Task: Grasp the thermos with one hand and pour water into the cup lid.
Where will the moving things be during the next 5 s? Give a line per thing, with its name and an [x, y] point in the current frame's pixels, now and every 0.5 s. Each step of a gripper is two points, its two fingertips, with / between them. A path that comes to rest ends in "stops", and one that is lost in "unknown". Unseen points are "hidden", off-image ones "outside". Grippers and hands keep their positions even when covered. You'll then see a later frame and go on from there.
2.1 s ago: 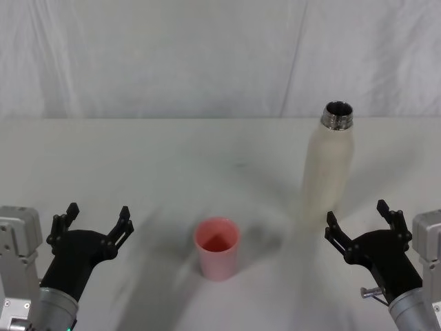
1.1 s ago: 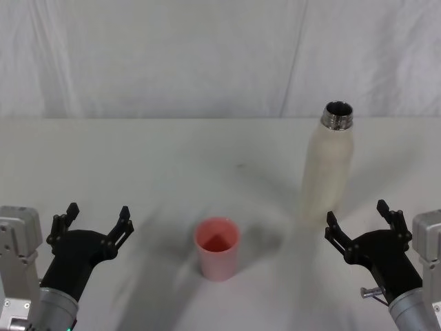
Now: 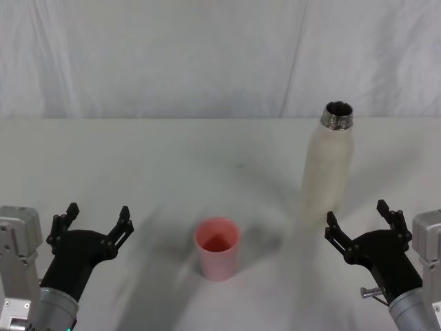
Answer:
robot's right gripper: [330, 210]/[378, 201] [330, 210]/[378, 201] [330, 210]/[378, 201] [330, 211]/[377, 202] [330, 206]/[373, 199] [323, 201]/[365, 191] [315, 201]/[356, 188] [313, 195]/[353, 183] [312, 182]/[352, 171] [308, 179]/[347, 168] [305, 178]/[343, 168]

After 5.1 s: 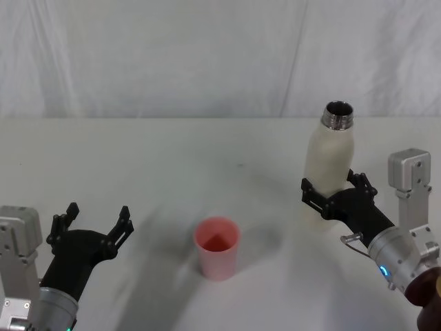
cream thermos bottle: [327, 170] [327, 170] [328, 170] [328, 170] [335, 165] [348, 158] [363, 158] [365, 163] [355, 172] [337, 185] [315, 198]
robot's right gripper: [304, 178]/[342, 168] [304, 177]/[342, 167] [305, 177]/[341, 167] [305, 177]/[341, 167] [309, 174]/[346, 163] [325, 170]/[365, 153] [339, 174]/[381, 154] [343, 179]/[385, 157] [338, 186]/[379, 159] [313, 207]/[349, 173] [297, 218]/[325, 181]

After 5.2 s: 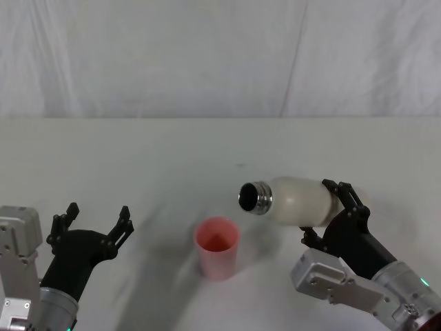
cream thermos bottle: [307, 203] [306, 194] [296, 192] [295, 193] [296, 190] [291, 189] stops
robot's right gripper: [299, 217]/[325, 180] [300, 208]/[323, 172] [291, 205]/[310, 169] [291, 205]/[307, 170] [293, 200]/[306, 166] [289, 199]/[301, 164] [288, 198]/[300, 163] [289, 197]/[300, 163] stops

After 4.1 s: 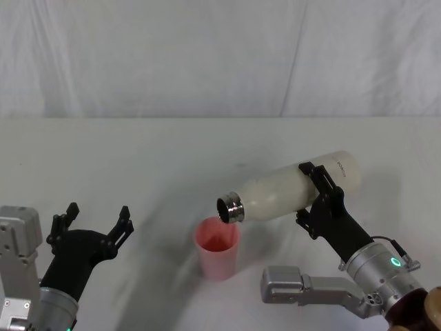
cream thermos bottle: [291, 188] [292, 187] [293, 186] [293, 186] [294, 186] [294, 187] [295, 186] [303, 177] [312, 168] [330, 158] [350, 154]
robot's right gripper: [290, 198]/[302, 164] [291, 197]/[303, 163] [292, 196]/[303, 162] [292, 197]/[303, 163] [292, 197]/[304, 163] [293, 197]/[304, 163] [292, 199]/[303, 165] [290, 198]/[309, 162] [295, 184]/[329, 150] [307, 170]/[348, 148] [327, 166]/[367, 153]

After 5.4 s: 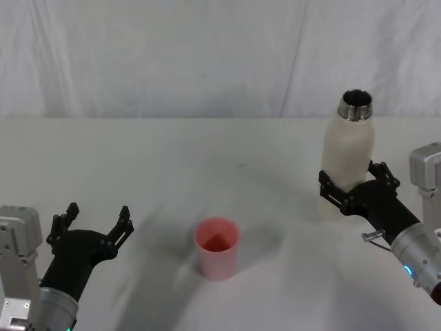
cream thermos bottle: [347, 159] [338, 157] [332, 158] [327, 158] [324, 159] [325, 160] stops
robot's right gripper: [322, 170]/[361, 157] [314, 168]/[352, 155] [306, 167]/[343, 154] [304, 167]/[341, 156] [302, 168]/[338, 157] stops

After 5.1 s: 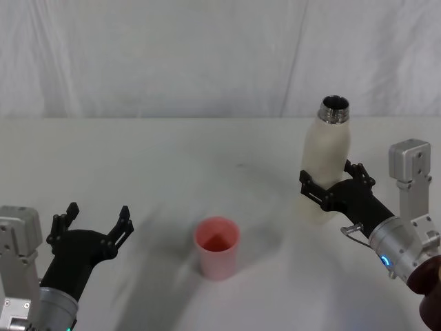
robot's right gripper: [302, 170]/[339, 159] [304, 172]/[341, 160] [307, 175]/[345, 163] [316, 178]/[354, 166] [329, 181]/[369, 169] [327, 196]/[368, 182] [315, 204]/[355, 188] [306, 208]/[347, 191] [301, 210]/[340, 191] stops

